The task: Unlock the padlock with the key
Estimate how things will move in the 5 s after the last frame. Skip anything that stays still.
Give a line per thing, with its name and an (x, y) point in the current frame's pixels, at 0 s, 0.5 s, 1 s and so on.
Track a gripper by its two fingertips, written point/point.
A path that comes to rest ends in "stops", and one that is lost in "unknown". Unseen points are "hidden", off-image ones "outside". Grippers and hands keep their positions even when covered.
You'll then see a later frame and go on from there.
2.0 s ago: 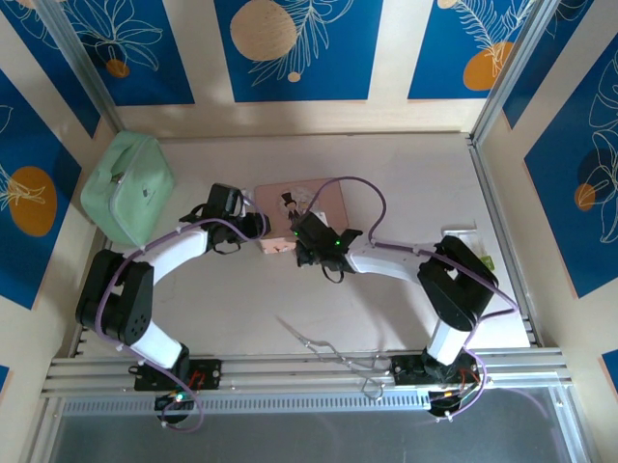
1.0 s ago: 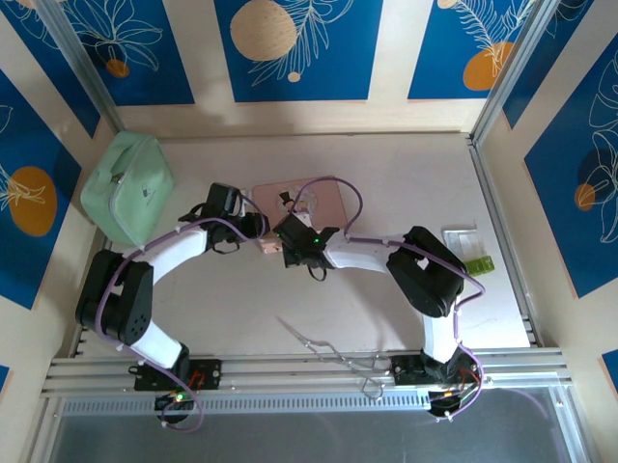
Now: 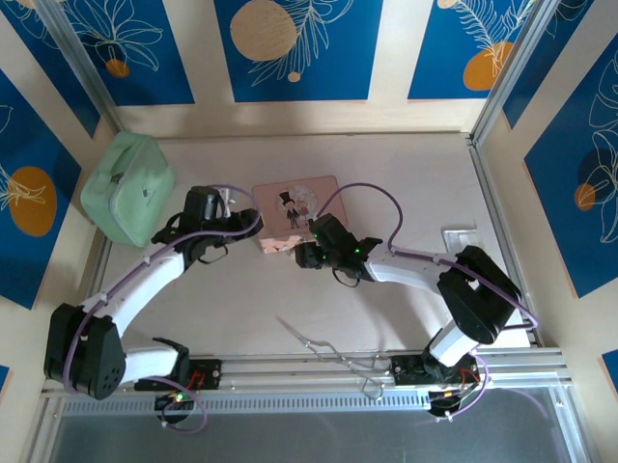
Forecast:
robot's left gripper: (245, 226)/(261, 221) (252, 249)/(265, 242) (253, 248)/(265, 241) (253, 248)/(265, 241) (253, 247)/(265, 241) (253, 248)/(265, 242) (254, 248)/(266, 242) (257, 247)/(269, 241) (257, 246)/(269, 240) (257, 238)/(272, 231) (259, 239)/(272, 234)
robot's right gripper: (303, 253)/(319, 251) (298, 257)/(315, 252) (292, 255)/(310, 248) (292, 253)/(309, 247) (298, 254)/(308, 249) (303, 258)/(309, 255) (301, 258)/(314, 254) (298, 251)/(315, 250) (294, 255)/(310, 253) (292, 257)/(311, 255) (289, 252)/(307, 252)

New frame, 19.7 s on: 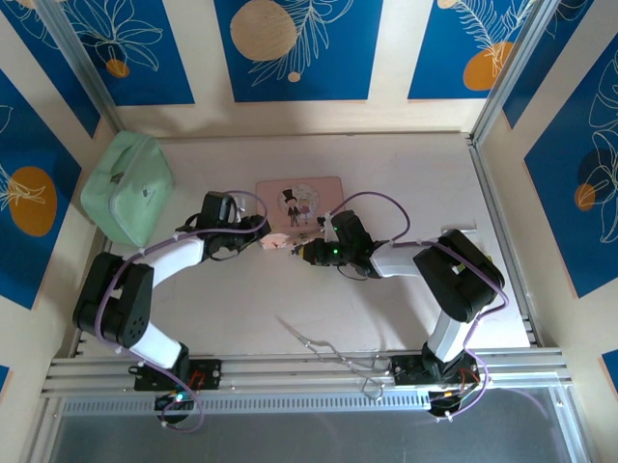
small blue padlock: (298, 248) (299, 247) (300, 247) (303, 247) (311, 250) (322, 252) (334, 259) (334, 265) (322, 274) (306, 286) (294, 294)
small silver keys: (292, 253) (292, 252) (293, 251) (295, 251) (305, 255) (317, 257) (328, 263) (328, 271) (316, 281) (301, 293) (289, 301)
robot's left gripper: (258, 237)/(270, 230) (258, 237)/(270, 230) (258, 235)/(270, 229) (258, 235)/(270, 229) (258, 235)/(270, 229) (258, 235)/(270, 229) (258, 231)/(270, 224) (250, 219)/(264, 212) (255, 233)/(270, 228) (263, 243)/(277, 239) (267, 249)/(280, 245)
robot's right gripper: (305, 253)/(305, 253) (305, 253)/(305, 253) (306, 252)/(306, 252) (308, 251)/(308, 251) (315, 249)/(315, 249) (328, 262)/(328, 262) (344, 259)/(344, 259) (343, 267)/(343, 267) (333, 271)/(333, 271) (319, 280)/(319, 280) (301, 295)/(301, 295)

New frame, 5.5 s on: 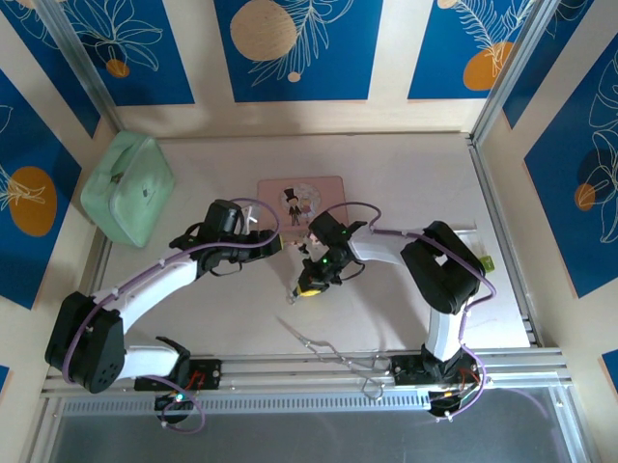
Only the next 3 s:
robot's left gripper: (267, 249)/(281, 245) (267, 250)/(281, 246) (263, 234)/(280, 231) (185, 186)/(225, 183) (170, 219)/(205, 218) (173, 220)/(207, 219) (176, 216)/(210, 216)
robot's right gripper: (303, 293)/(303, 293) (306, 292)/(313, 292) (323, 265)/(337, 263) (388, 238)/(426, 241) (411, 235)/(445, 242) (398, 221)/(430, 224) (397, 217)/(428, 219)

